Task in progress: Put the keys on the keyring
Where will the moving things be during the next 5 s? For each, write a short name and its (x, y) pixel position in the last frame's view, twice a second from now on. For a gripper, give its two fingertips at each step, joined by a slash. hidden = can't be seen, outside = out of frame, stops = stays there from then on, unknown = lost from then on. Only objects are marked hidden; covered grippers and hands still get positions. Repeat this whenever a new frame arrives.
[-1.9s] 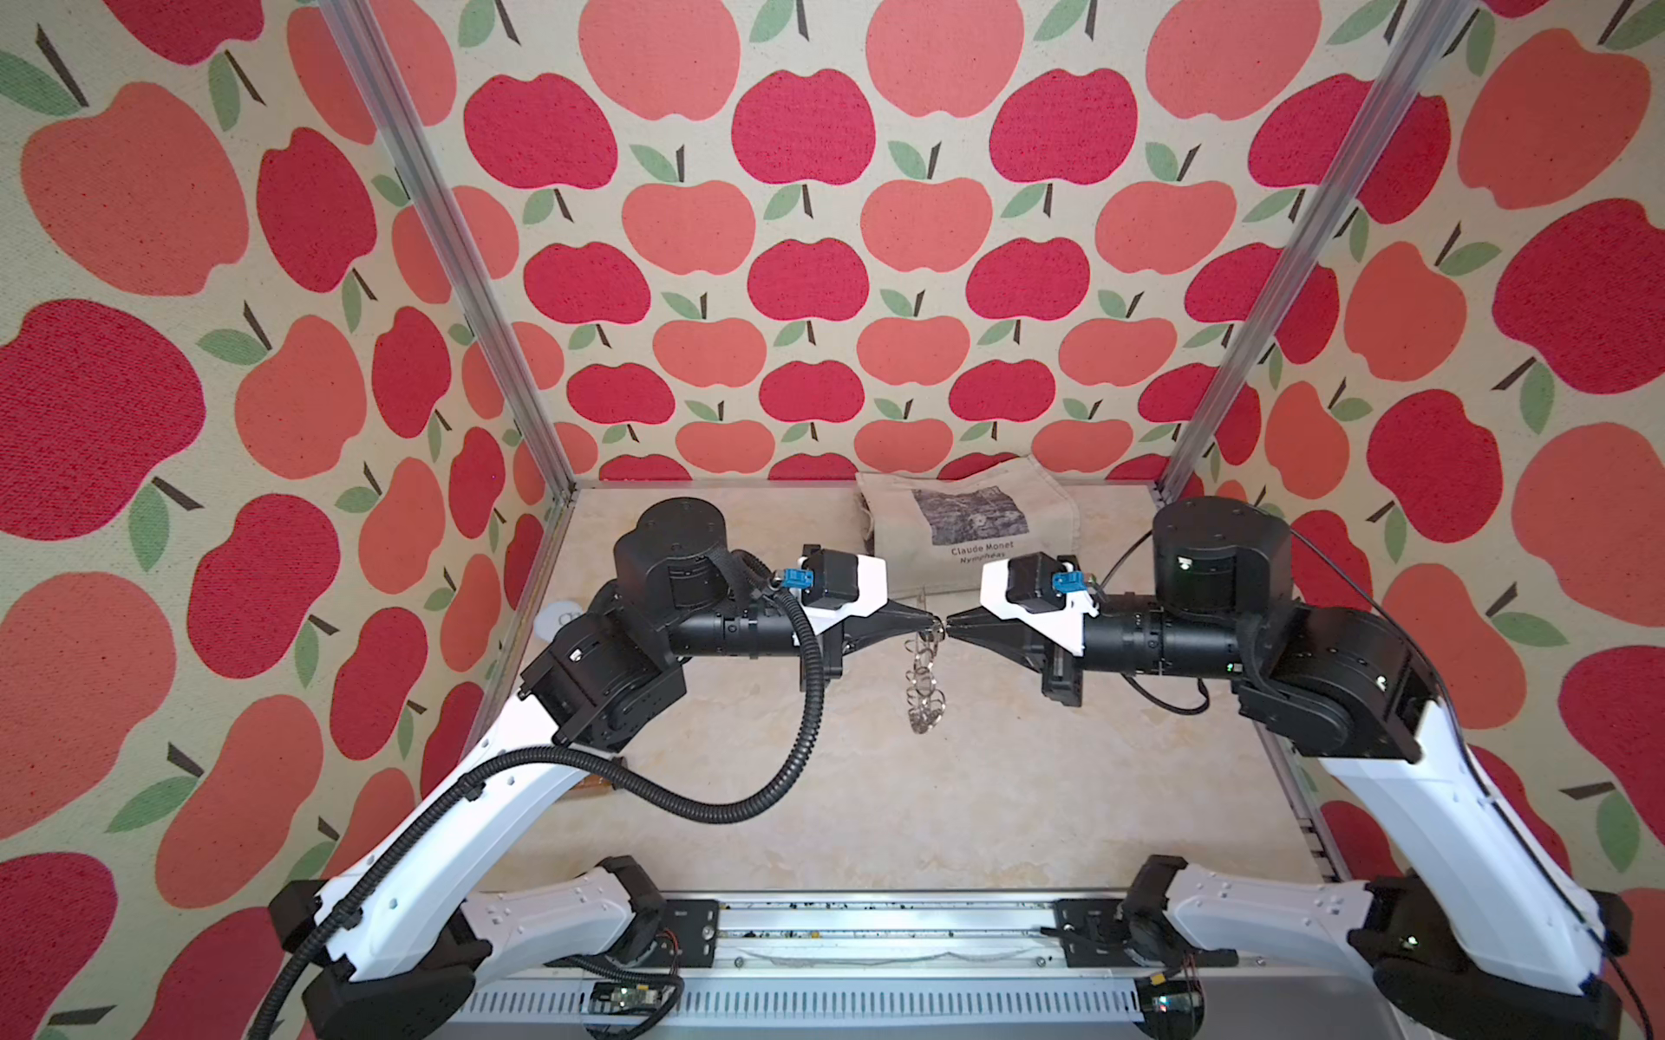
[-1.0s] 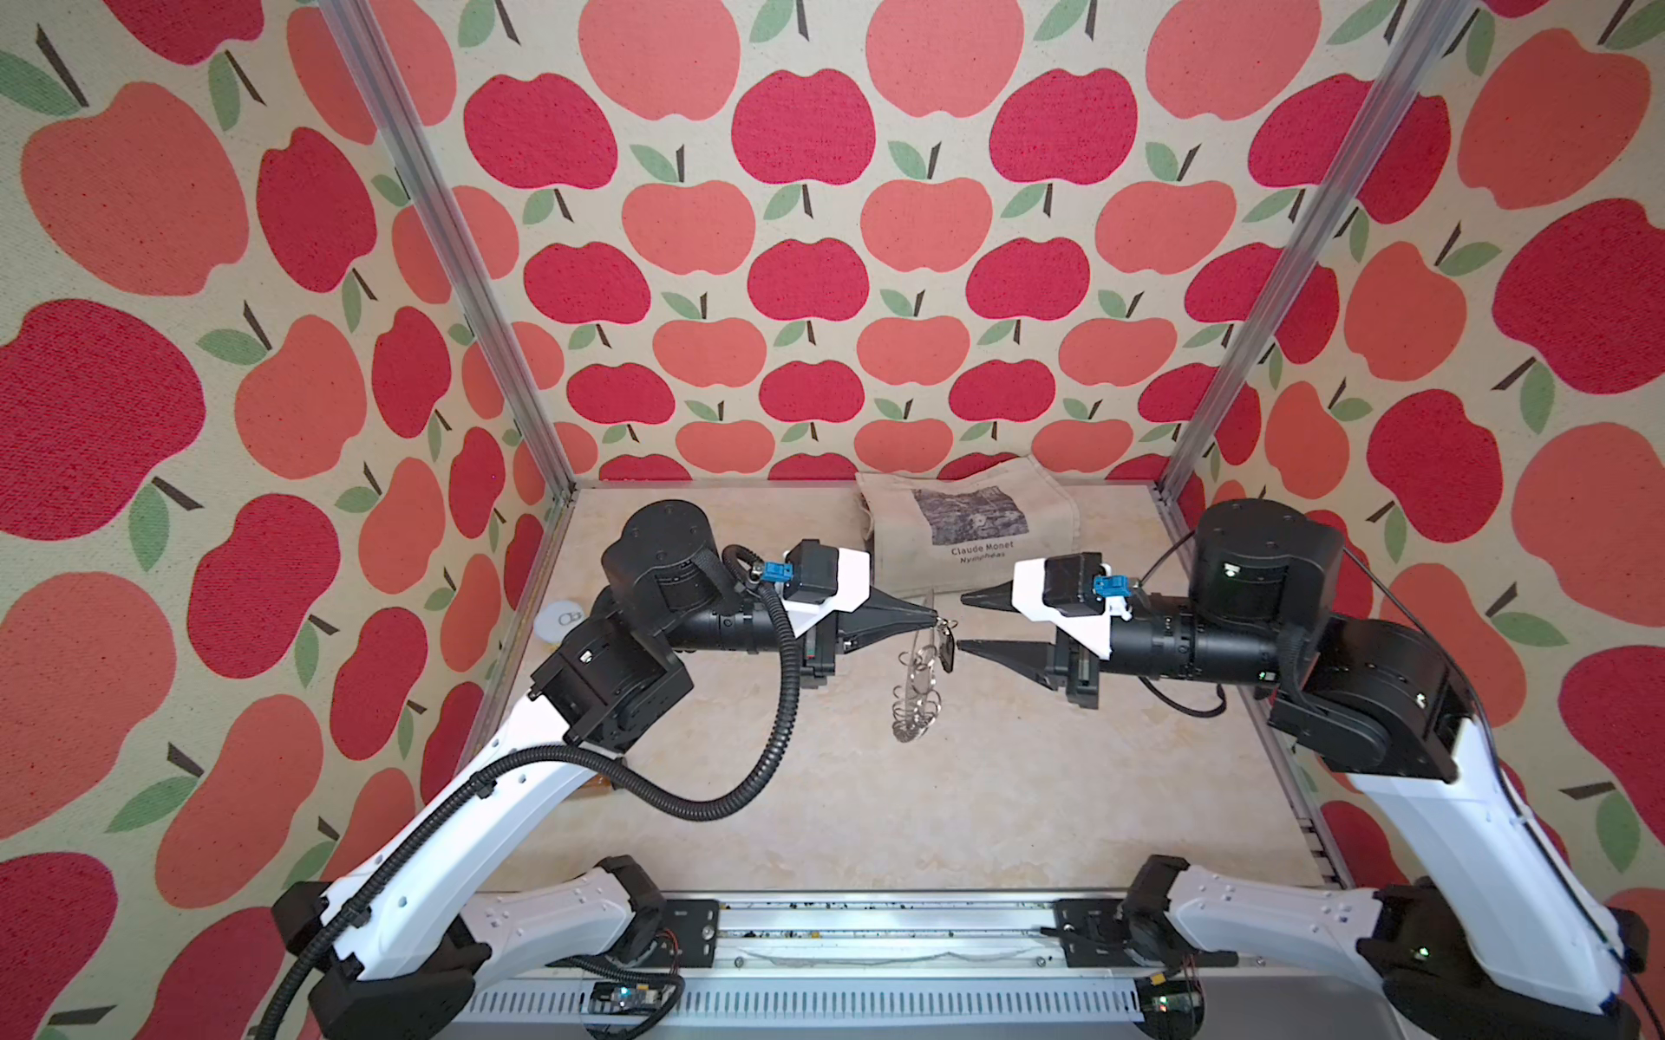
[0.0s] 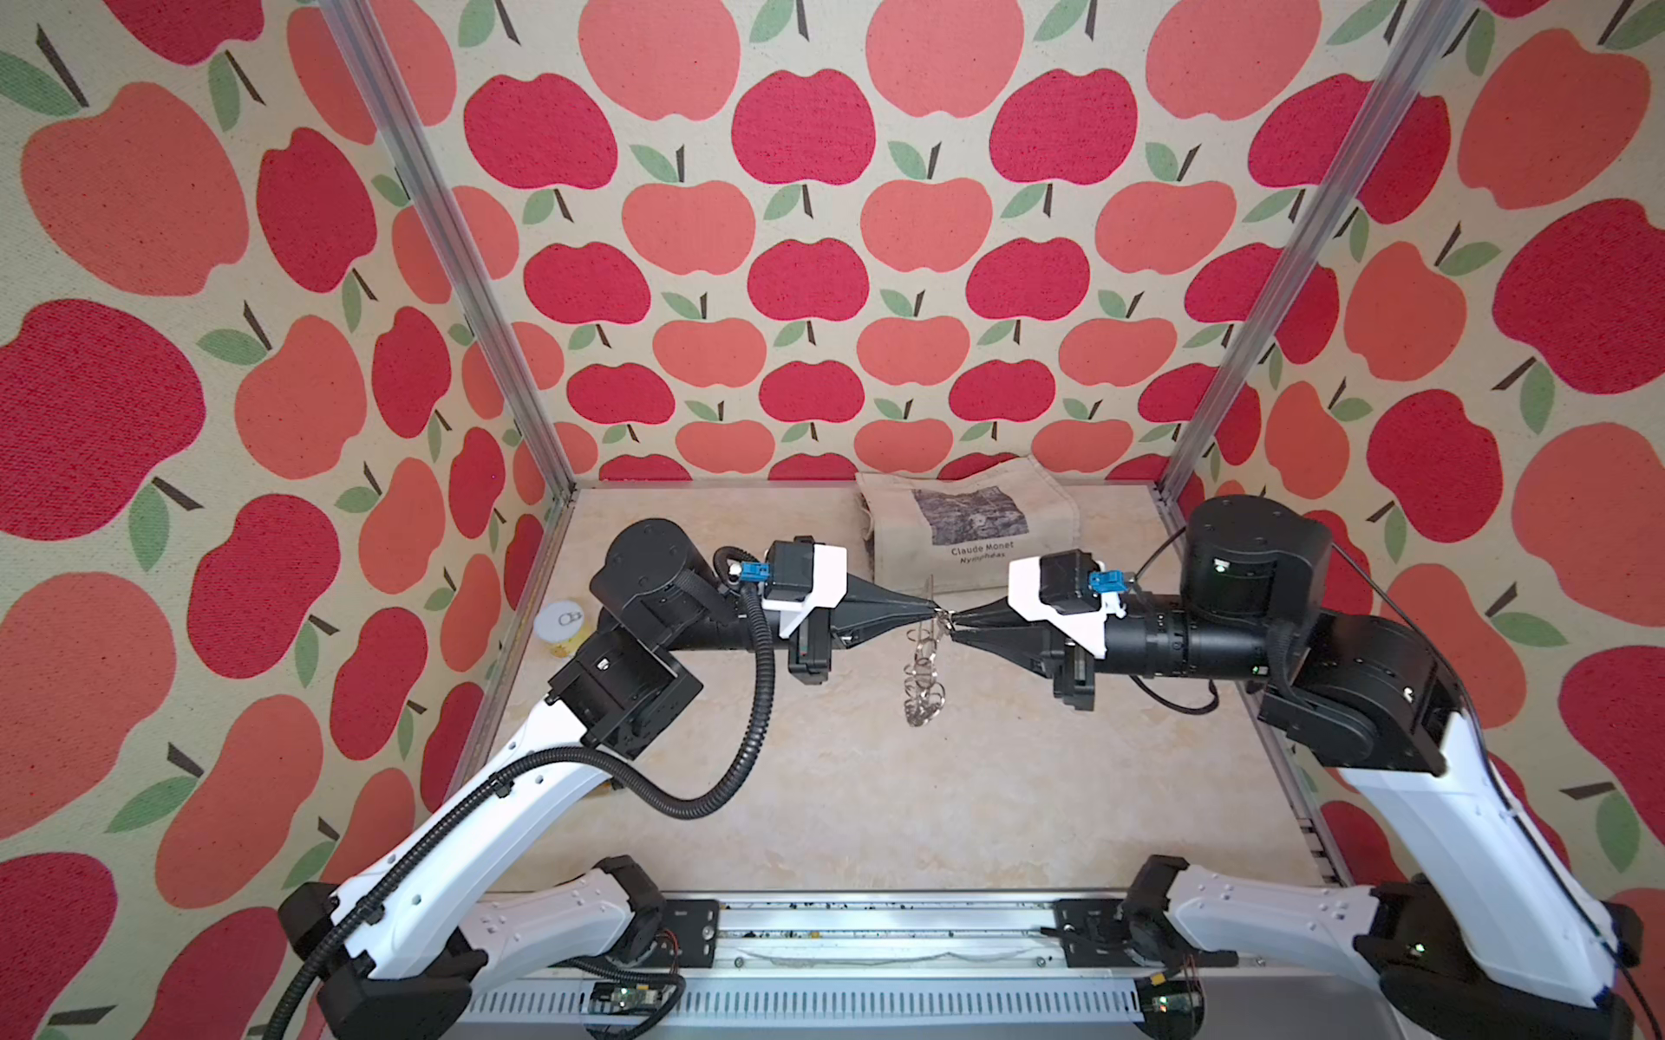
robot's right gripper: (953, 634)/(954, 619) (953, 642)/(955, 617) (955, 636)/(956, 611) (956, 619)/(956, 617) (946, 610)/(946, 609) (942, 628)/(946, 592) (969, 614)/(974, 581) (945, 609)/(947, 591) stops

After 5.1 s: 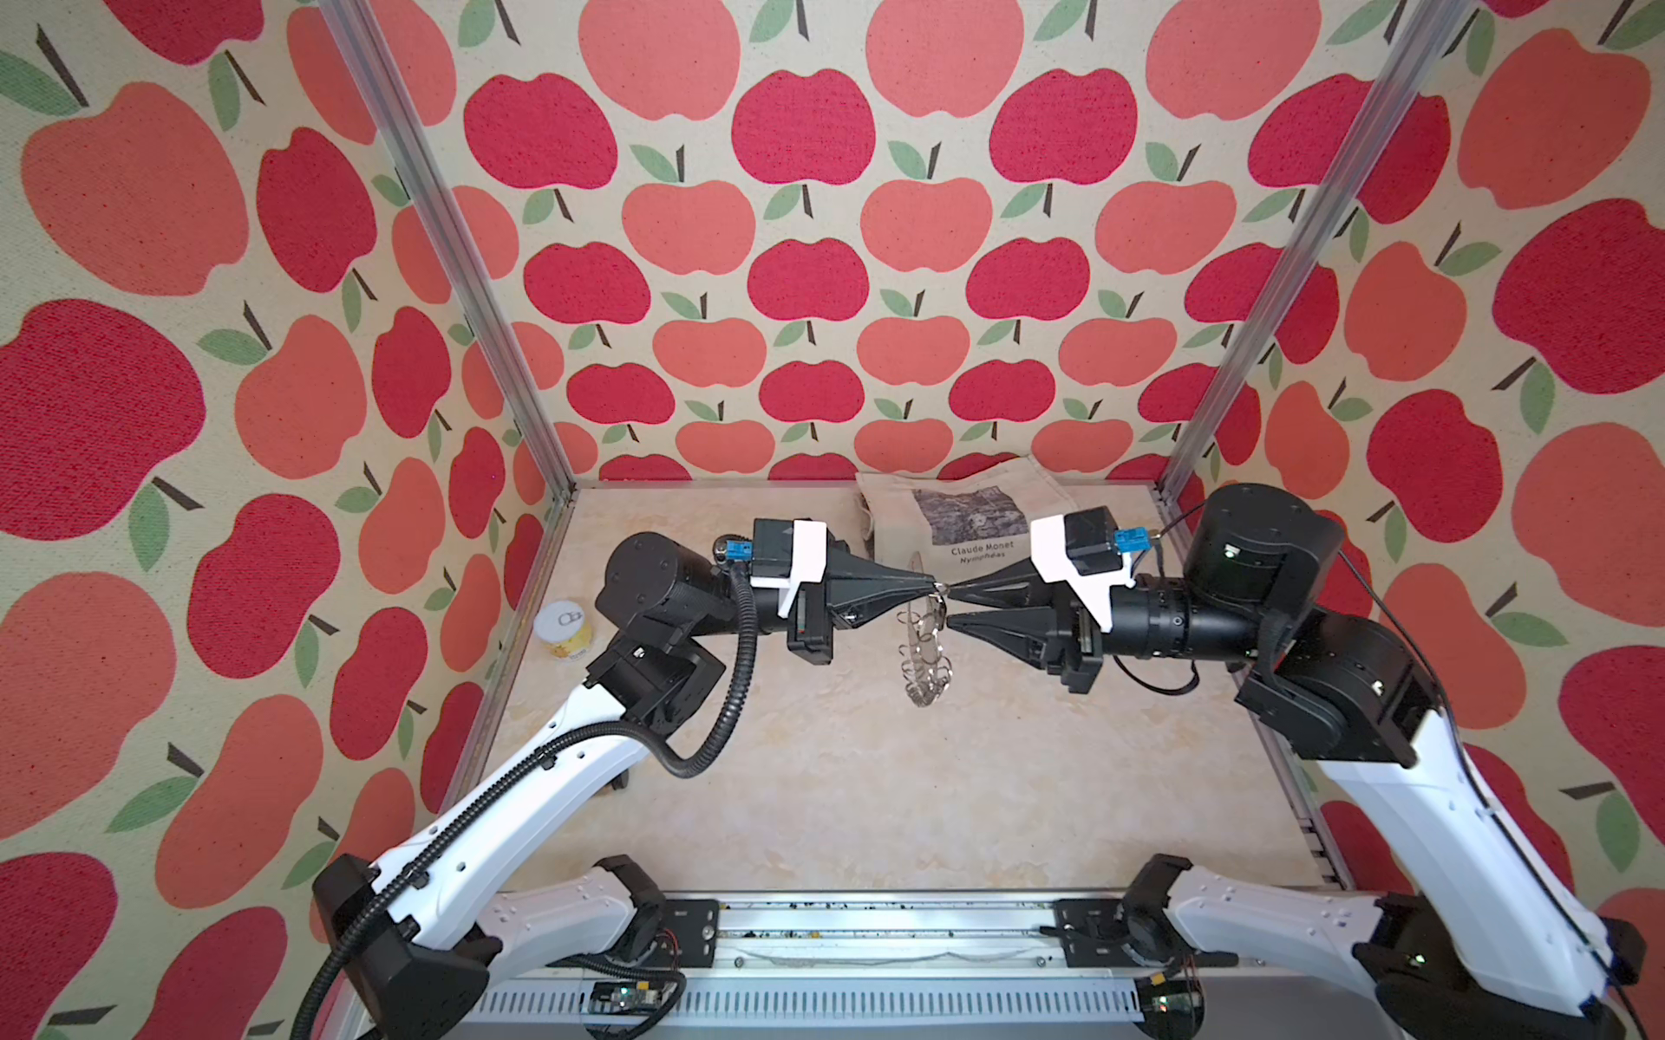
metal plate with keyrings: (924, 632) (925, 638) (919, 640) (932, 640) (922, 652) stops
black-headed key: (939, 611) (941, 616) (938, 617) (953, 620) (945, 640) (939, 646) (935, 648) (931, 650) stops
robot's left gripper: (932, 582)/(932, 584) (934, 587)/(934, 589) (936, 590)/(936, 592) (923, 583)/(926, 613) (919, 602)/(923, 634) (926, 607)/(929, 632) (935, 616)/(936, 628) (939, 627)/(939, 629) (930, 614)/(931, 616) (923, 603)/(923, 605) (922, 620)/(922, 622)
robot's right gripper: (948, 618)/(950, 592) (942, 616)/(942, 598) (941, 604)/(941, 603) (954, 602)/(955, 600) (946, 625)/(947, 623) (938, 634)/(938, 632) (938, 635)/(938, 634) (938, 638)/(938, 637) (945, 646)/(948, 619) (956, 628)/(961, 591) (934, 633)/(933, 601)

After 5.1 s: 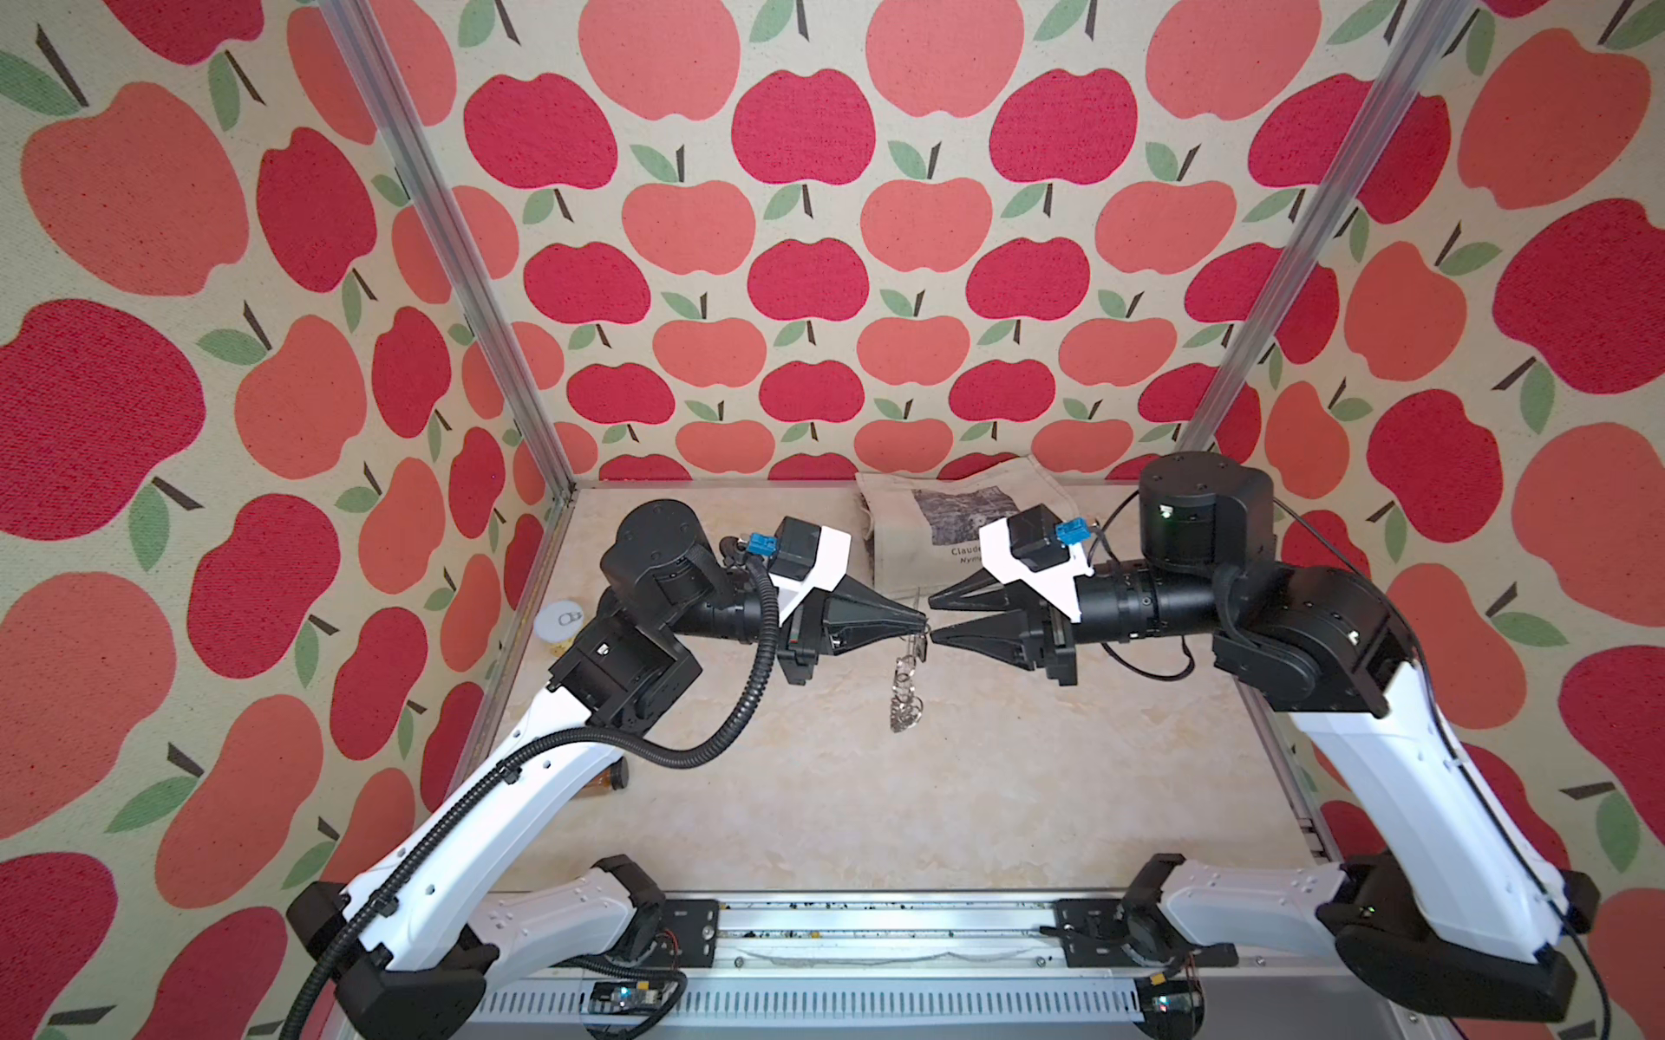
metal plate with keyrings: (911, 660) (905, 668) (911, 664) (906, 652) (884, 624) (884, 621) (928, 636) (909, 626) (888, 619) (903, 631) (916, 650)
black-headed key: (921, 645) (924, 647) (922, 648) (923, 641) (918, 621) (921, 616) (929, 610) (922, 614) (914, 612) (919, 615) (919, 626)
robot's left gripper: (922, 620)/(922, 622) (922, 620)/(922, 622) (921, 614)/(921, 616) (920, 600)/(920, 602) (925, 581)/(925, 583) (926, 577)/(926, 579) (923, 576)/(924, 578) (923, 576)/(923, 578) (923, 576)/(923, 577) (923, 577)/(923, 578) (916, 572)/(919, 592)
robot's right gripper: (933, 635)/(932, 604) (930, 637)/(929, 617) (931, 634)/(931, 633) (931, 624)/(931, 622) (923, 608)/(924, 607) (928, 613)/(930, 599) (947, 621)/(950, 594) (934, 606)/(935, 592) (927, 597)/(927, 589) (925, 593)/(925, 590) (934, 603)/(935, 602)

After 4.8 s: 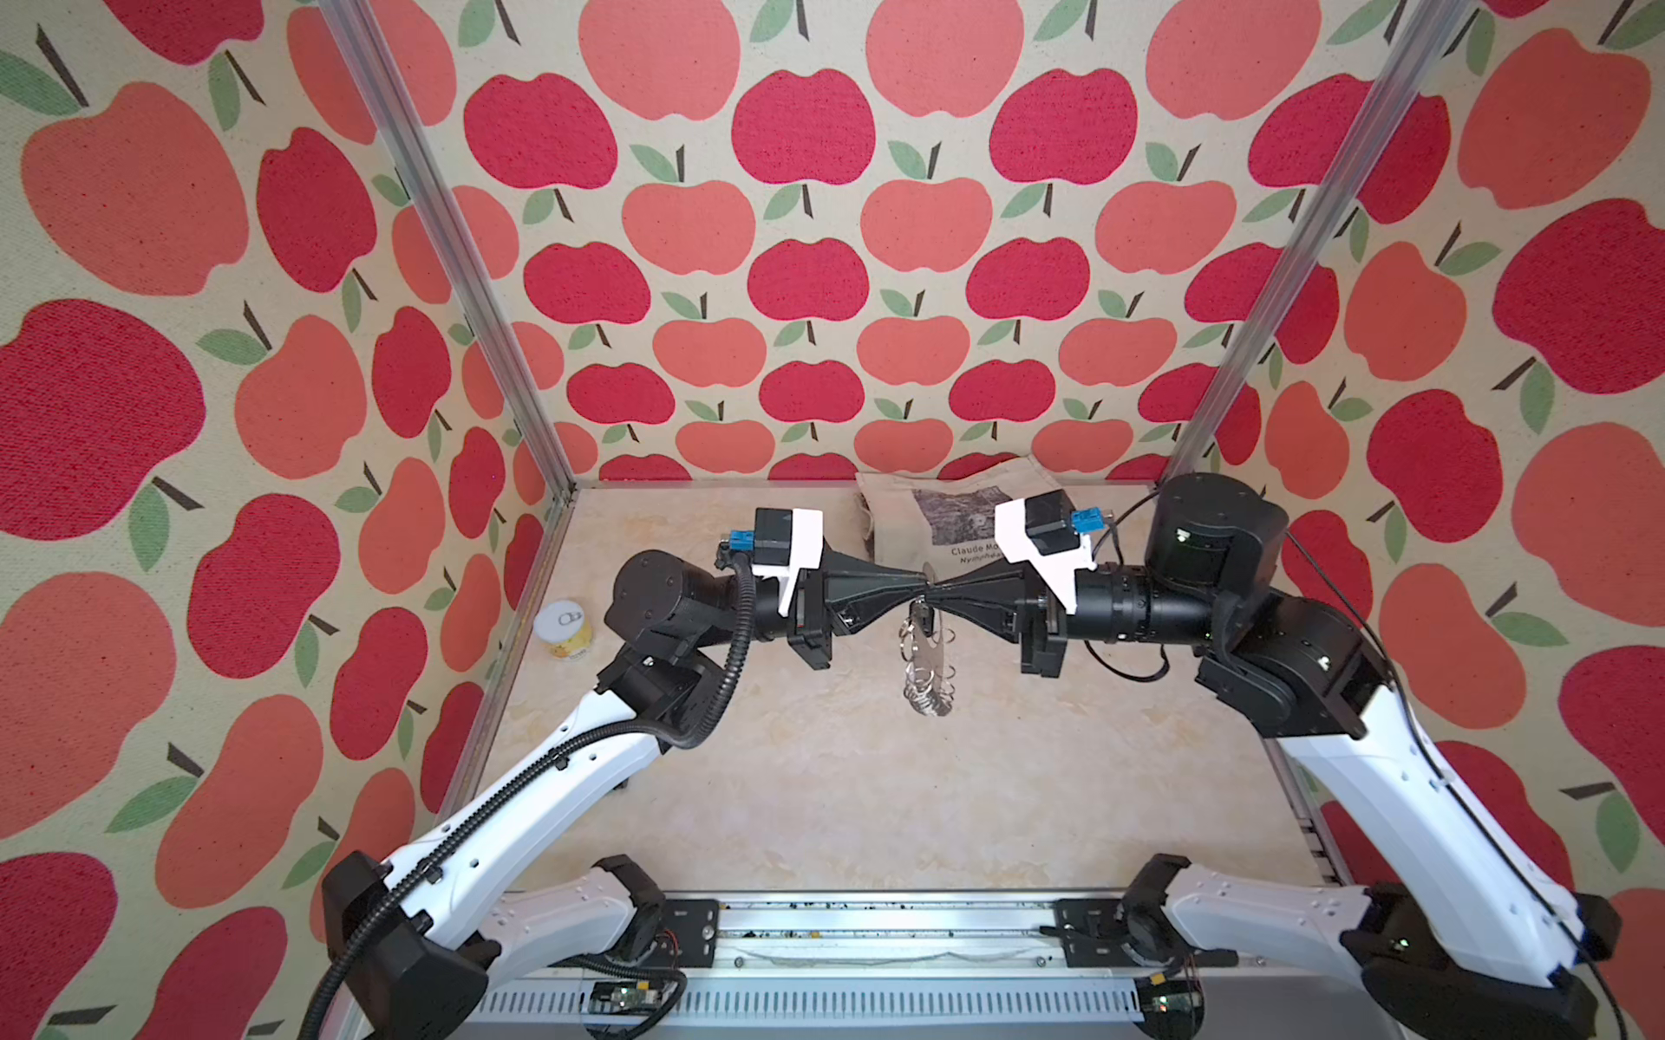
metal plate with keyrings: (924, 642) (905, 662) (892, 678) (902, 677) (903, 685) (904, 686) (902, 661) (887, 636) (889, 630) (905, 632) (920, 630)
black-headed key: (924, 616) (912, 641) (904, 661) (908, 664) (911, 668) (909, 665) (910, 643) (904, 622) (906, 614) stops
robot's left gripper: (924, 579)/(924, 581) (894, 602)/(897, 626) (907, 623)/(910, 648) (919, 634)/(919, 648) (922, 641)/(922, 643) (925, 638)/(925, 640) (906, 604)/(906, 606) (911, 583)/(911, 586) stops
robot's right gripper: (927, 596)/(927, 595) (934, 625)/(934, 624) (923, 646)/(923, 645) (921, 650)/(921, 648) (922, 653)/(922, 651) (926, 652)/(926, 648) (938, 650)/(939, 619) (920, 625)/(920, 603) (908, 618)/(908, 598) (928, 609)/(929, 589) (931, 599)/(932, 584)

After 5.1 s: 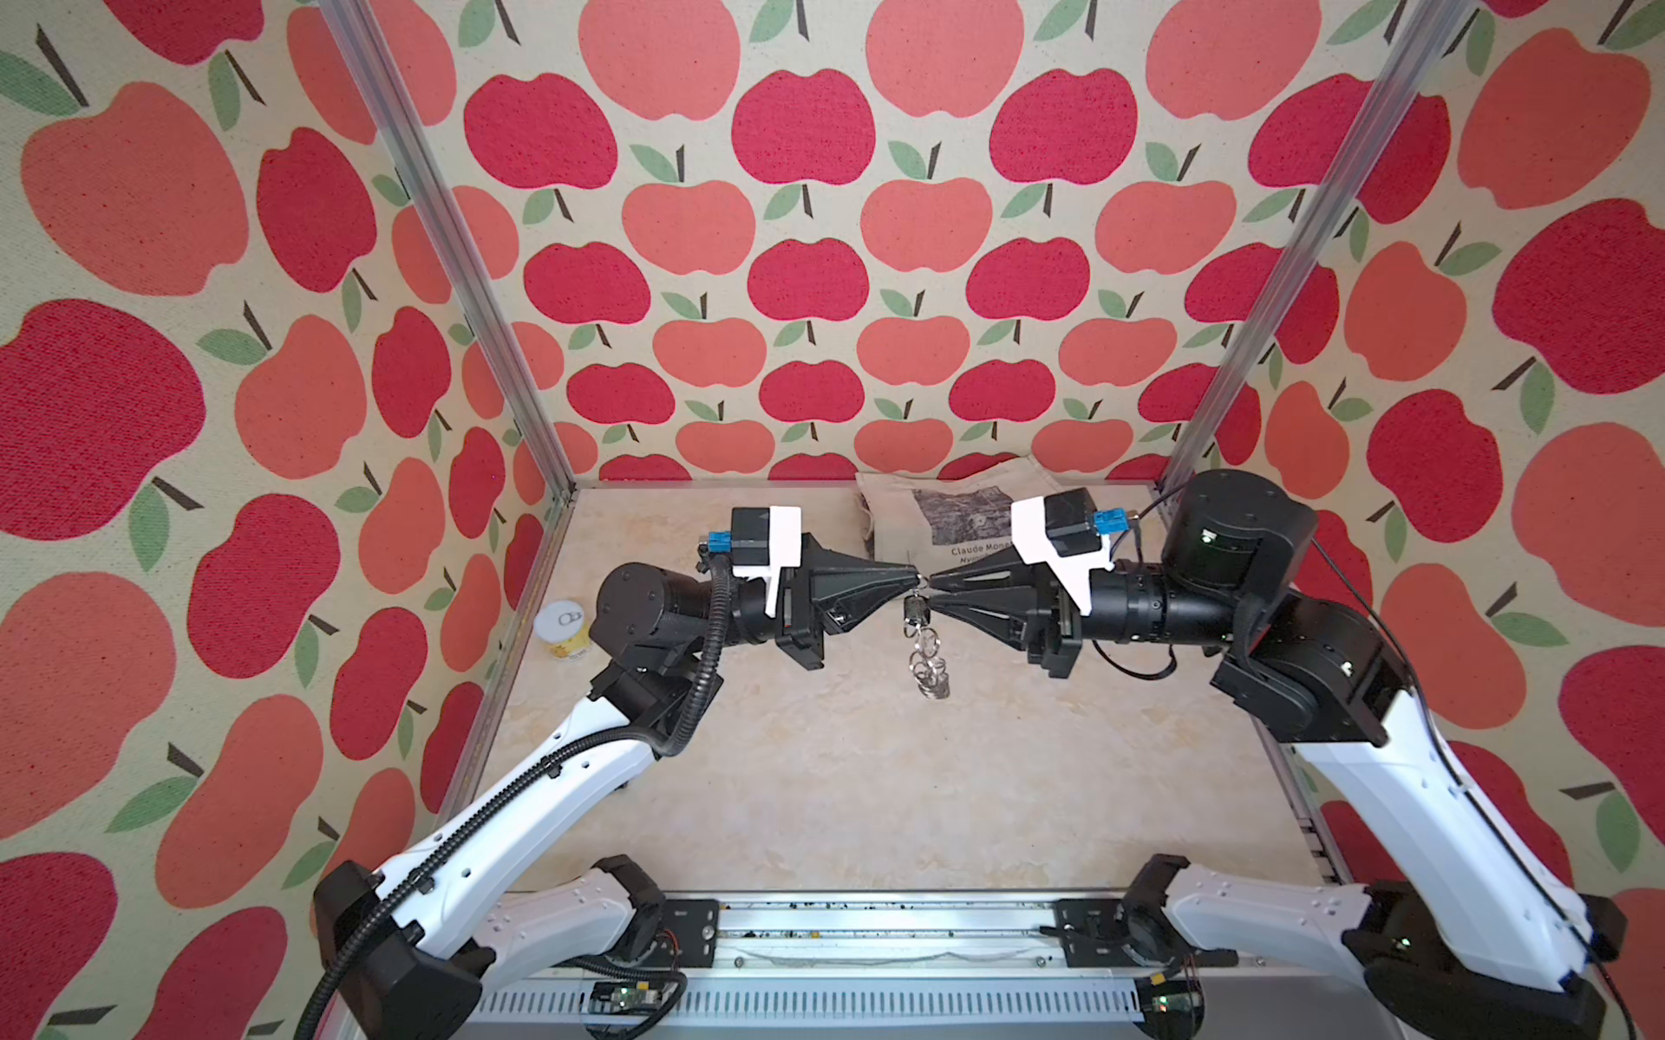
metal plate with keyrings: (924, 629) (903, 645) (892, 643) (892, 653) (896, 666) (902, 686) stops
black-headed key: (916, 608) (908, 614) (917, 616) (918, 631) (916, 649) (914, 668) stops
robot's left gripper: (915, 573)/(915, 575) (915, 573)/(915, 576) (915, 573)/(915, 575) (910, 588)/(911, 592) (894, 603)/(900, 638) (903, 615)/(908, 649) (909, 636)/(911, 654) stops
robot's right gripper: (930, 601)/(932, 581) (926, 594)/(927, 576) (920, 589)/(920, 588) (916, 606)/(916, 604) (922, 633)/(923, 632) (918, 653)/(918, 651) stops

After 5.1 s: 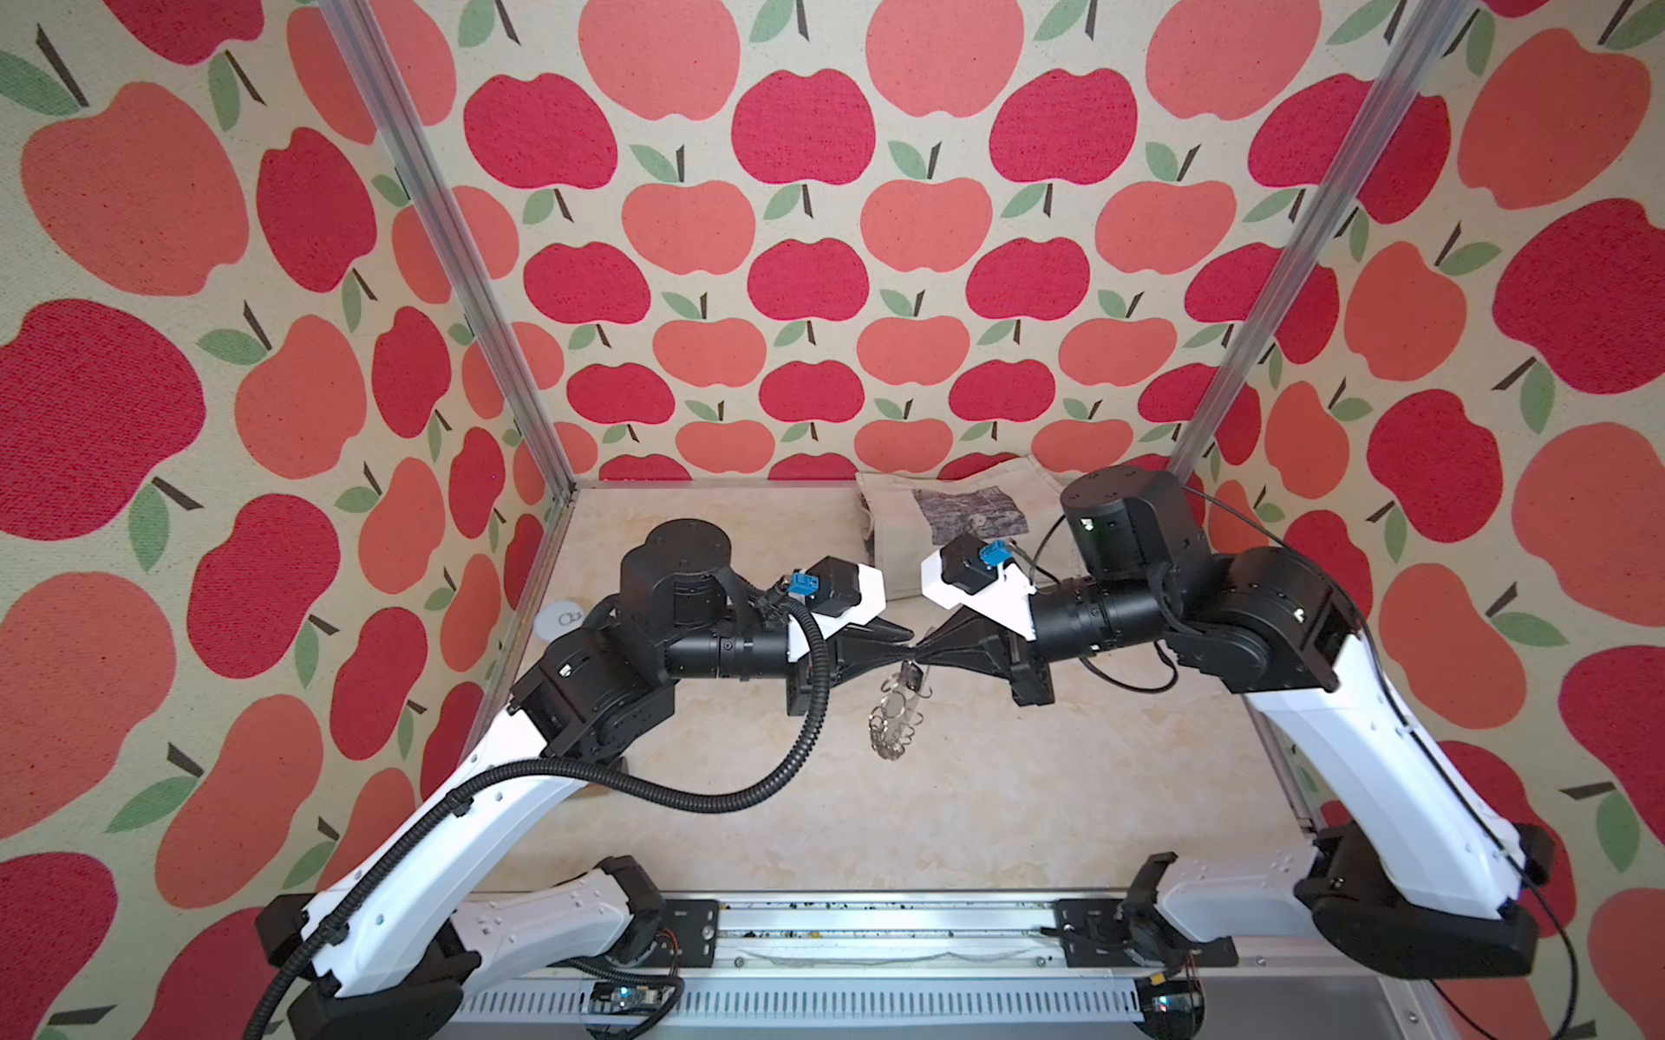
metal plate with keyrings: (900, 697) (898, 681) (900, 668) (894, 656) (892, 650) (894, 651) (899, 652) stops
black-headed key: (911, 673) (910, 668) (905, 653) (911, 636) (910, 627) (908, 627) (908, 627) (919, 627) (932, 620) stops
robot's left gripper: (910, 637)/(912, 652) (912, 645)/(913, 647) (902, 629)/(902, 630) (902, 605)/(902, 606) (899, 600)/(900, 602) (899, 600)/(899, 602) (898, 599)/(898, 601) (897, 599)/(897, 601) (904, 608)/(905, 610) stops
robot's right gripper: (917, 656)/(917, 654) (918, 656)/(918, 654) (933, 660)/(933, 632) (930, 649)/(933, 618) (915, 658)/(919, 609) (904, 647)/(906, 612) (904, 630)/(904, 626) (915, 638)/(915, 635) (922, 631)/(922, 628) stops

